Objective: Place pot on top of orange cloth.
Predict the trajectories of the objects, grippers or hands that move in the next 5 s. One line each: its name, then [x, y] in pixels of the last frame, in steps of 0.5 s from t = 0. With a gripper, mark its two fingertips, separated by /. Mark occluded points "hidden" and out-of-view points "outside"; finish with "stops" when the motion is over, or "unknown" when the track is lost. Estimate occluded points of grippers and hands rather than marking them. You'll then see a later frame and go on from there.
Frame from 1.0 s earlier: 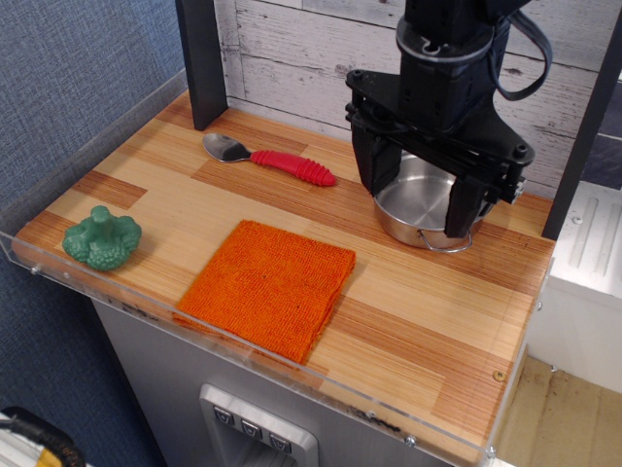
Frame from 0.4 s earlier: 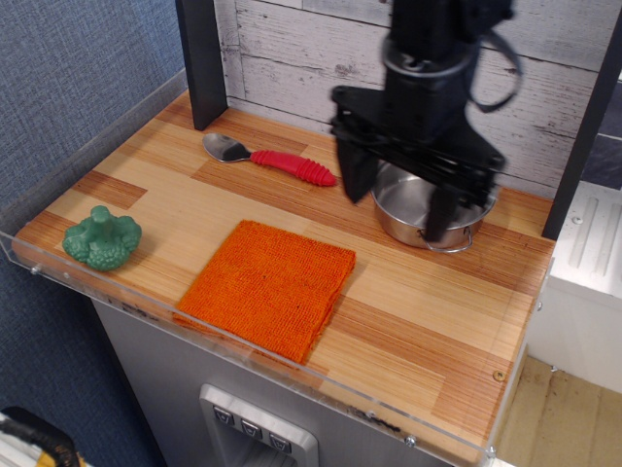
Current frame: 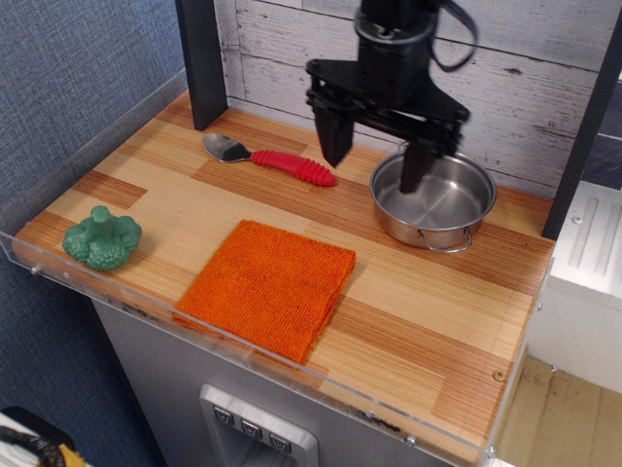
silver metal pot: [432, 198] [432, 198] [432, 198] [432, 198] [432, 198] [428, 190] [399, 198] [315, 228] [269, 258] [253, 274] [251, 276]
black robot gripper: [334, 165]/[408, 192] [326, 167]/[394, 181] [334, 189]/[398, 203] [342, 197]/[396, 209] [364, 199]/[382, 201] [359, 182]/[375, 184] [326, 185]/[343, 188] [236, 217]/[253, 222] [193, 252]/[211, 255] [178, 270]/[197, 273] [165, 278]/[195, 281]

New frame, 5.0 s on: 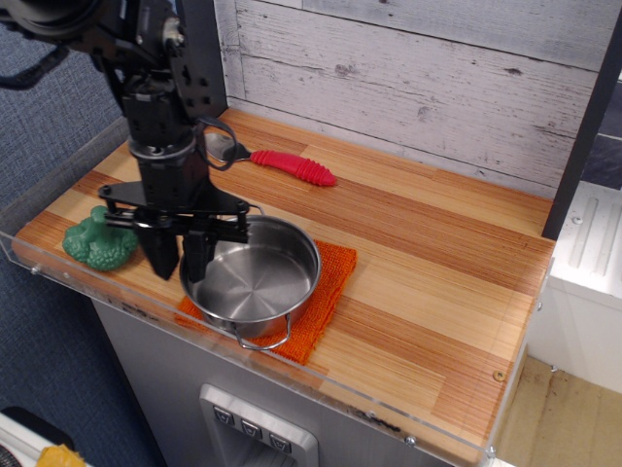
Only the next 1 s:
black robot gripper: [165, 278]/[195, 281] [136, 239]/[203, 250] [138, 148]/[211, 166]

